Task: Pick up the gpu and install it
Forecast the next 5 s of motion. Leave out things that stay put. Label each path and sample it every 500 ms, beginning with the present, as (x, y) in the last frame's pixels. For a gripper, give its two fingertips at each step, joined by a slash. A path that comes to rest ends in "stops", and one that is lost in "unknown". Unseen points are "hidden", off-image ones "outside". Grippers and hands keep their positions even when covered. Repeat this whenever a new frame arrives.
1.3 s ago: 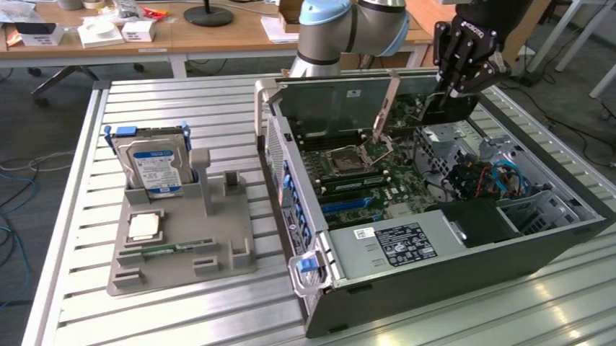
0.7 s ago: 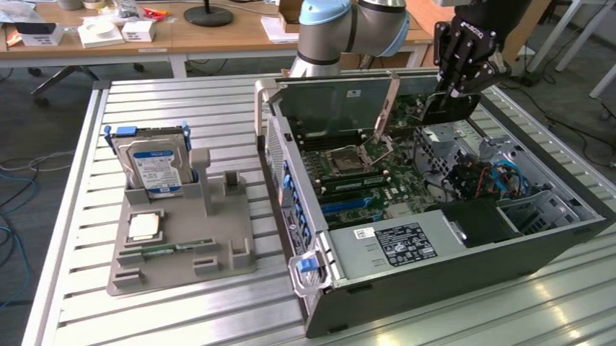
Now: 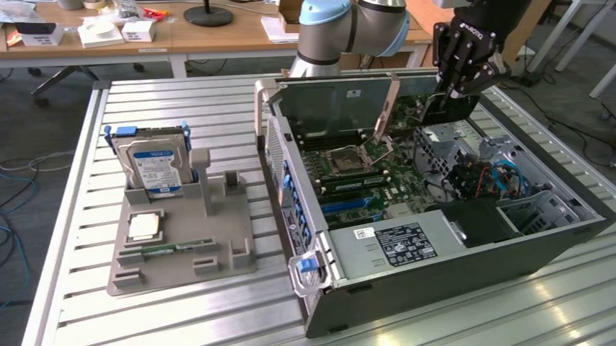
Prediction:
graphics card with metal bracket: (426, 111) (425, 111) (421, 111) (415, 111) (414, 111) (414, 111) (414, 111) (410, 112) stops
gripper: (438, 101)/(444, 108) (438, 102)/(444, 108) (433, 102)/(439, 109) (427, 103)/(432, 110) (425, 103)/(431, 110) (425, 103)/(430, 110) (425, 103)/(430, 110) stops

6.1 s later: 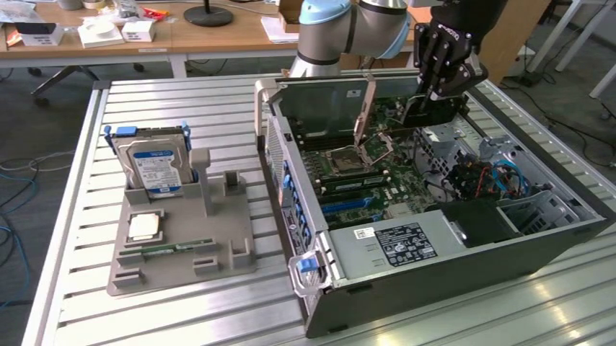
graphics card with metal bracket: (407, 112) (407, 113) (406, 113) (406, 113) (405, 114) (403, 117) (402, 120) (401, 123) (399, 125) stops
gripper: (420, 104)/(425, 111) (419, 104)/(424, 111) (418, 104)/(423, 111) (417, 104)/(423, 111) (417, 104)/(423, 111) (417, 107)/(422, 114) (415, 111)/(420, 117) (413, 114)/(419, 121) (412, 118)/(417, 124) (411, 120)/(416, 127) (410, 123)/(415, 129)

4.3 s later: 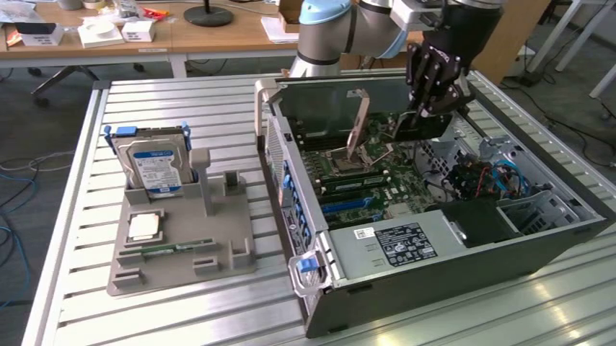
graphics card with metal bracket: (398, 127) (398, 128) (397, 129) (395, 130) (394, 130) (392, 131) (392, 131) (391, 132) (390, 134) (389, 139) (387, 142)
gripper: (411, 119)/(416, 126) (410, 122)/(415, 129) (410, 123)/(415, 130) (410, 123)/(415, 130) (407, 124)/(412, 131) (404, 124)/(409, 131) (403, 125)/(408, 132) (403, 126)/(407, 133) (402, 128)/(407, 135) (401, 132)/(406, 139) (399, 135)/(404, 142)

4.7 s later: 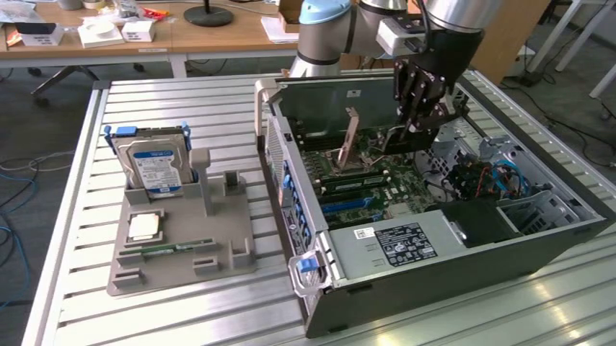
graphics card with metal bracket: (388, 140) (387, 142) (388, 144) (389, 146) (388, 148) (387, 150) (385, 155) (384, 157) (383, 159) stops
gripper: (400, 133)/(405, 140) (399, 136)/(404, 143) (399, 137)/(404, 144) (401, 139)/(406, 147) (401, 140)/(406, 147) (399, 143)/(404, 150) (398, 147)/(403, 154) (397, 150)/(401, 157) (396, 153)/(400, 160) (395, 155)/(399, 162) (394, 157)/(398, 164)

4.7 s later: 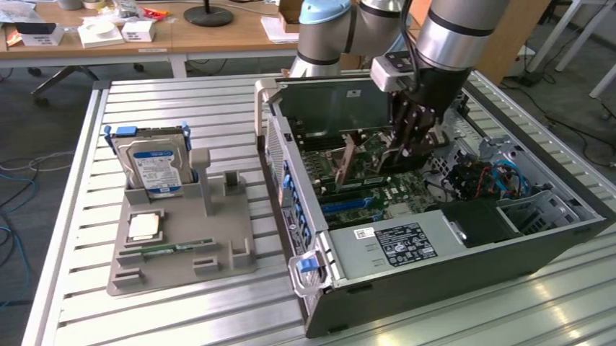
graphics card with metal bracket: (381, 161) (380, 163) (379, 164) (378, 165) (376, 166) (374, 167) (372, 168) stops
gripper: (394, 156)/(399, 163) (393, 158)/(398, 165) (393, 159)/(398, 166) (391, 159)/(396, 166) (389, 160)/(393, 167) (386, 160)/(391, 167) (384, 161)/(389, 169) (384, 163)/(388, 170) stops

